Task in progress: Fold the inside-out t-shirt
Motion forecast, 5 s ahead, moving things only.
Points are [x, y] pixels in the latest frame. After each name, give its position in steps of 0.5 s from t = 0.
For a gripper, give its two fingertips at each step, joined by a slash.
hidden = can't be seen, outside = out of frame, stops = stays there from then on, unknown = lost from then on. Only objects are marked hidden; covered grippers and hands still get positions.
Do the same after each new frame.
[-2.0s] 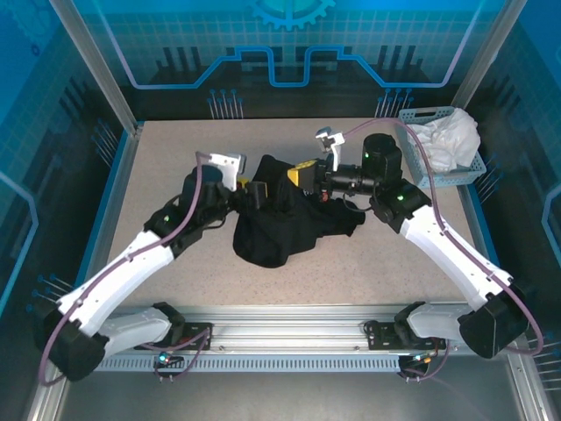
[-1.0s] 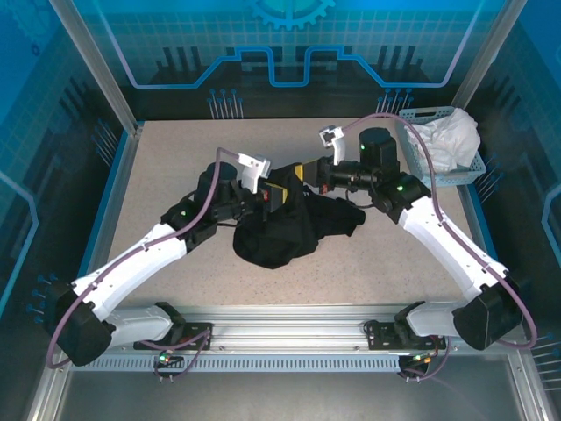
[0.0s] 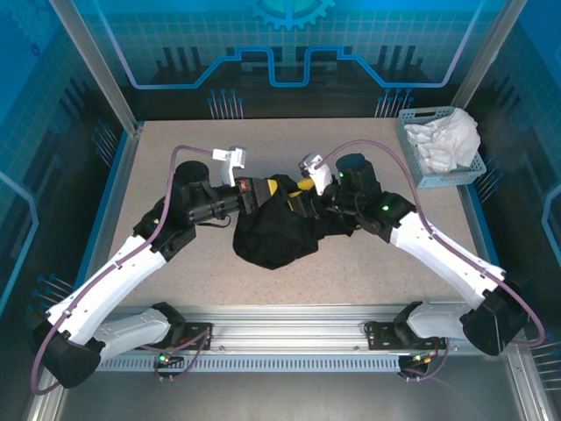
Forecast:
robot's left gripper: [275, 184]/[276, 184] [260, 177]/[260, 177] [244, 177]/[244, 177] [254, 181]/[254, 181] [256, 183]/[256, 183] [256, 183]/[256, 183] [251, 183]/[251, 183] [239, 200]/[250, 204] [259, 207]/[268, 211] [254, 201]/[273, 209] [283, 208]/[284, 208]
robot's right gripper: [289, 197]/[299, 186] [285, 193]/[286, 193] [293, 195]/[293, 195] [283, 228]/[288, 215] [271, 214]/[280, 201] [276, 197]/[277, 195] [283, 194]/[283, 194] [277, 195]/[277, 195] [276, 193]/[276, 192] [282, 199]/[282, 198] [307, 186]/[312, 184]

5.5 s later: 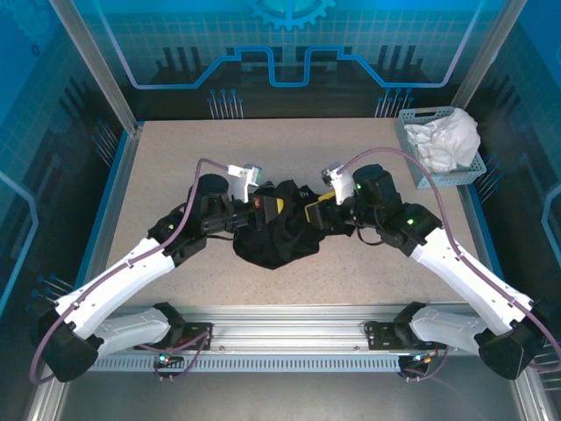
robot's left gripper: [282, 203]/[282, 203] [275, 200]/[275, 200] [264, 204]/[265, 204] [265, 204]/[265, 204] [265, 205]/[265, 205] [265, 205]/[265, 205] [260, 206]/[266, 207] [250, 203]/[263, 211] [274, 205]/[276, 207] [274, 208]/[275, 208] [269, 210]/[269, 211]
robot's right gripper: [308, 208]/[320, 200] [298, 210]/[298, 210] [301, 202]/[304, 199] [287, 212]/[294, 203] [276, 215]/[280, 207] [280, 208]/[280, 208] [286, 204]/[286, 204] [279, 197]/[279, 197] [274, 197]/[274, 197] [291, 196]/[297, 190] [307, 219]/[317, 210]

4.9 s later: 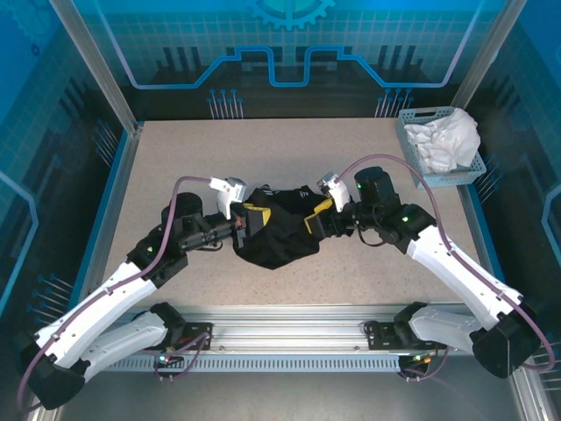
black t-shirt with floral print: [290, 223] [291, 229] [292, 233] [292, 222] [292, 195] [296, 216] [299, 228] [299, 227] [299, 225] [300, 227] [301, 230]
robot's left gripper: [269, 211]/[269, 211] [298, 258]/[303, 263] [232, 213]/[250, 211] [240, 235]/[251, 229] [248, 176]/[249, 176] [259, 228]/[272, 232] [248, 219]/[267, 216] [269, 224]/[269, 224] [245, 192]/[245, 192] [240, 210]/[240, 210] [256, 249]/[256, 249]
robot's right gripper: [306, 221]/[316, 211] [334, 195]/[347, 191] [301, 205]/[317, 199] [272, 206]/[283, 203] [304, 154]/[304, 154] [324, 223]/[339, 217] [298, 197]/[316, 191] [290, 192]/[293, 191] [328, 168]/[328, 168] [337, 231]/[342, 229] [312, 213]/[327, 206]

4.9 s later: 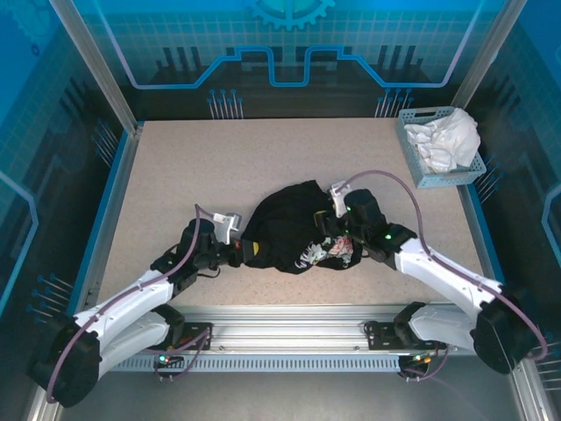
robot's left gripper: [256, 246]/[257, 246] [253, 252]/[253, 252] [249, 251]/[249, 251] [250, 244]/[256, 246] [263, 212]/[282, 220] [289, 215]/[290, 215] [282, 214]/[282, 214] [281, 214]/[281, 214] [281, 214]/[281, 214] [271, 214]/[271, 214] [262, 214]/[271, 217]
robot's right gripper: [319, 214]/[334, 207] [289, 215]/[303, 205] [293, 209]/[293, 209] [295, 186]/[295, 185] [293, 191]/[294, 191] [310, 188]/[310, 188] [313, 204]/[324, 197] [298, 219]/[304, 214] [292, 220]/[298, 215] [307, 209]/[307, 209] [304, 219]/[305, 219]

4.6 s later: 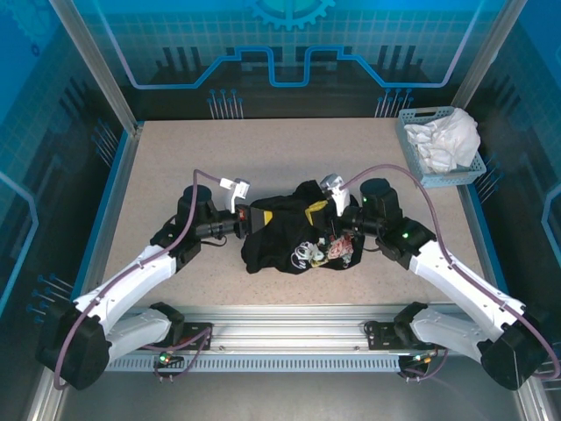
robot's left gripper: [270, 214]/[270, 214] [260, 215]/[272, 220] [273, 215]/[288, 226] [294, 217]/[294, 218] [284, 211]/[284, 211] [282, 211]/[282, 212] [281, 211]/[281, 211] [279, 210]/[279, 210] [256, 205]/[269, 210] [272, 225]/[283, 232] [288, 224]/[288, 224]
robot's right gripper: [308, 211]/[308, 211] [304, 220]/[305, 220] [306, 226]/[306, 226] [314, 217]/[314, 217] [316, 221]/[324, 213] [302, 235]/[310, 222] [296, 231]/[302, 222] [296, 223]/[296, 222] [299, 207]/[299, 207] [298, 205]/[298, 205] [308, 205]/[308, 205]

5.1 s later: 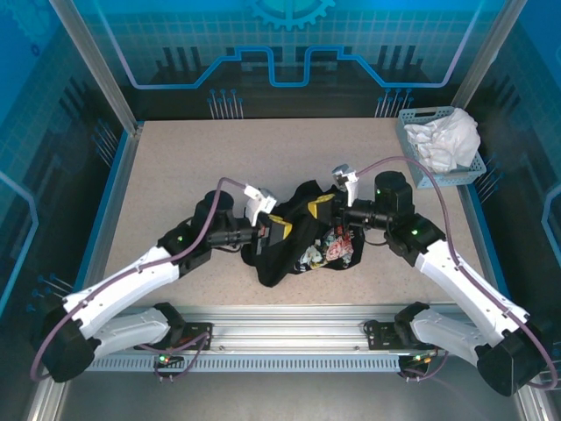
robot's left gripper: [290, 227]/[291, 227] [286, 224]/[286, 225] [272, 208]/[282, 216] [277, 211]/[286, 220] [300, 213]/[306, 222] [305, 213]/[306, 214] [302, 209]/[302, 209] [296, 205]/[296, 205] [281, 190]/[281, 190] [274, 187]/[274, 187] [270, 202]/[278, 203]
robot's right gripper: [311, 205]/[311, 205] [322, 206]/[322, 206] [318, 204]/[318, 204] [312, 205]/[312, 204] [312, 204]/[312, 204] [312, 205]/[312, 205] [316, 197]/[321, 194] [298, 230]/[307, 221] [307, 213]/[308, 213] [301, 211]/[301, 211] [300, 205]/[300, 205]

